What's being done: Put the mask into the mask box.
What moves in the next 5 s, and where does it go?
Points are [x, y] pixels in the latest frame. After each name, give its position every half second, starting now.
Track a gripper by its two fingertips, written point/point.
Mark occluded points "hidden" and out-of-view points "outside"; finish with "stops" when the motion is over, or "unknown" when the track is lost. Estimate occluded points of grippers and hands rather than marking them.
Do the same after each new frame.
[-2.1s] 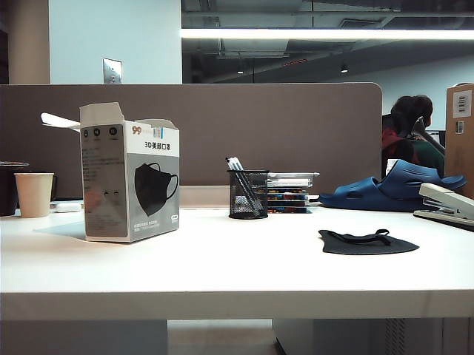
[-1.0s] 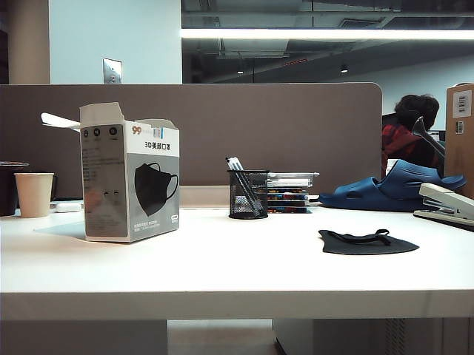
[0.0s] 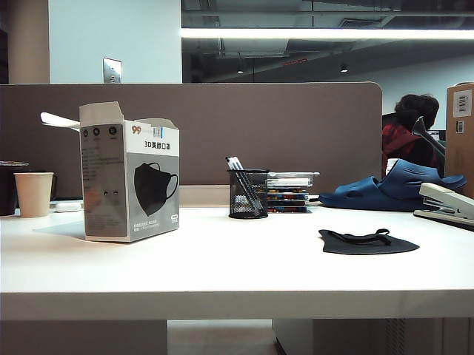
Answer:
black face mask: [367, 243] [367, 243] [367, 243] [367, 243] [367, 243] [359, 236] [343, 213] [303, 138] [249, 63] [216, 37] [199, 30]
robot's left gripper: outside outside outside [26, 38]/[74, 25] [21, 45]/[71, 35] [27, 61]/[76, 51] [60, 59]/[96, 37] [48, 66]/[87, 50] [48, 93]/[90, 76] [21, 116]/[59, 87] [43, 127]/[74, 95]
robot's right gripper: outside outside [449, 5]/outside [378, 122]/[435, 149] [342, 222]/[394, 227] [335, 251]/[384, 249] [348, 248]/[350, 248] [296, 140]/[297, 141] [236, 60]/[237, 62] [210, 39]/[211, 41] [195, 21]/[197, 23]

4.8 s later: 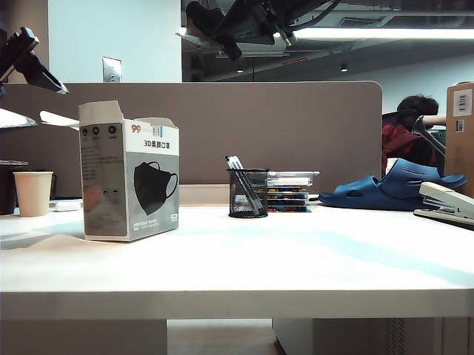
black face mask: [209, 30] [182, 31] [152, 49] [149, 89] [146, 105] [138, 102] [145, 119] [155, 130] [162, 123] [162, 109] [160, 112]
grey and white mask box: [129, 175] [129, 175] [131, 175] [137, 175] stops
robot's left gripper: [37, 121]/[70, 90] [56, 126]/[77, 104] [73, 117]/[74, 116] [82, 114]/[83, 113] [85, 114]/[86, 112] [80, 115]/[82, 113] [79, 115]/[81, 113] [82, 114]/[84, 112] [82, 115]/[85, 111] [80, 121]/[91, 107] [83, 120]/[94, 106]
robot's right gripper: [201, 30]/[203, 32] [172, 34]/[174, 36] [140, 51]/[142, 52] [138, 98]/[140, 99] [128, 114]/[130, 115] [131, 114]/[142, 120] [141, 103]/[159, 111] [149, 119]/[158, 123] [165, 86]/[171, 88] [161, 77]/[167, 80] [144, 81]/[150, 83]

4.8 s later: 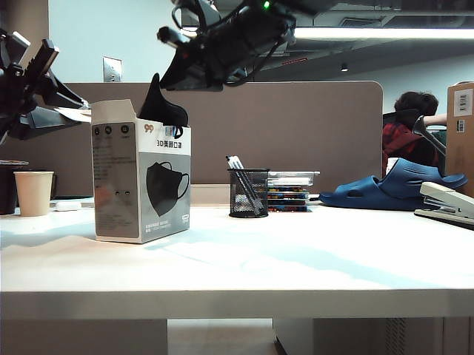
black face mask: [162, 109] [156, 117] [154, 119] [153, 133] [153, 145] [153, 148] [153, 148] [153, 148] hidden hidden hidden
robot's left gripper: [82, 120]/[93, 106] [85, 120]/[95, 106] [85, 120]/[95, 106] [87, 121]/[97, 106] [88, 120]/[98, 105] [89, 120]/[98, 105] [88, 120]/[98, 106] [89, 120]/[98, 106] [89, 120]/[98, 106] [89, 124]/[105, 98] [80, 126]/[101, 96]
robot's right gripper: [145, 81]/[151, 84] [135, 121]/[141, 124] [133, 83]/[139, 86] [125, 117]/[132, 120] [126, 86]/[138, 92] [155, 90]/[169, 97] [187, 120]/[193, 123] [165, 134]/[171, 138] [136, 94]/[141, 98] [163, 75]/[169, 79] [228, 11]/[234, 13]

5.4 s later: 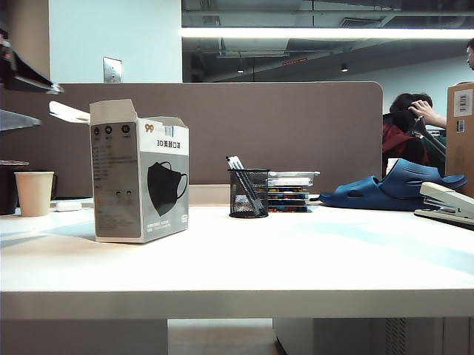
robot's left gripper: [43, 122]/[65, 90] [7, 17]/[13, 6] outside outside outside outside outside outside outside outside outside

